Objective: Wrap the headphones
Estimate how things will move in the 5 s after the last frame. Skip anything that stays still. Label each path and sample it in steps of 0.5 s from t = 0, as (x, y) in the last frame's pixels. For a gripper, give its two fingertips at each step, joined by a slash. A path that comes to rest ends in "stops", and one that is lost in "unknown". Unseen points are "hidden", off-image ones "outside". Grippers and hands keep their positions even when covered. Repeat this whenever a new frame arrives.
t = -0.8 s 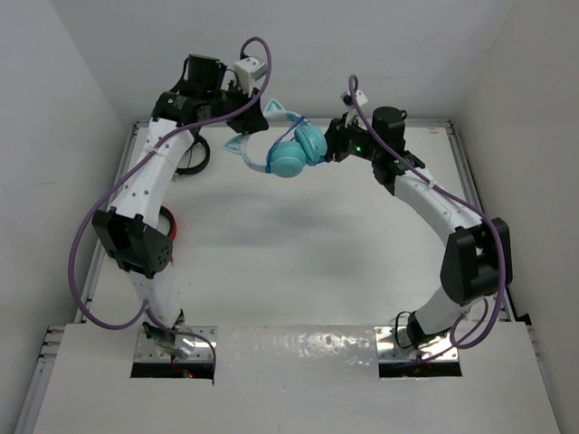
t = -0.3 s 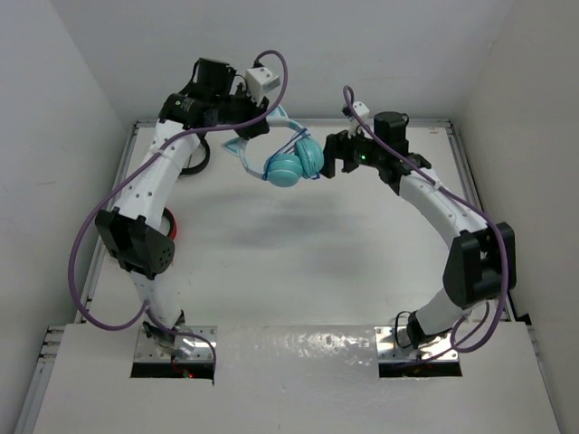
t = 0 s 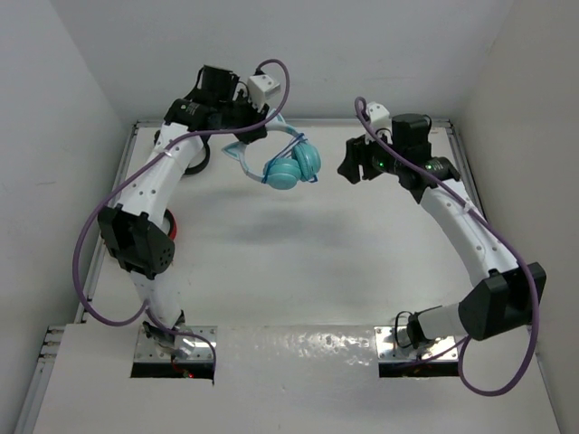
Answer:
teal cat-ear headphones: (276, 155) (276, 155) (277, 155) (281, 161) (299, 168) (325, 169) (357, 166) (379, 184) (384, 185) stops
robot's left gripper: (266, 132)/(267, 134) (267, 132)/(268, 133) (267, 133)/(269, 135) (267, 136)/(269, 137) (270, 135)/(284, 151) (269, 135)/(283, 151) (269, 135)/(283, 151) (268, 135)/(282, 150) (268, 135)/(282, 151) (219, 159)/(237, 173) (188, 216)/(210, 227)
robot's right gripper: (338, 169)/(354, 161) (298, 157)/(319, 143) (292, 153)/(312, 145) (300, 155)/(310, 152) (317, 162)/(328, 160) (346, 168)/(357, 168) (377, 164)/(388, 167) (397, 183)/(408, 188) (398, 176)/(423, 185) (418, 193)/(446, 210) (416, 232)/(441, 253)

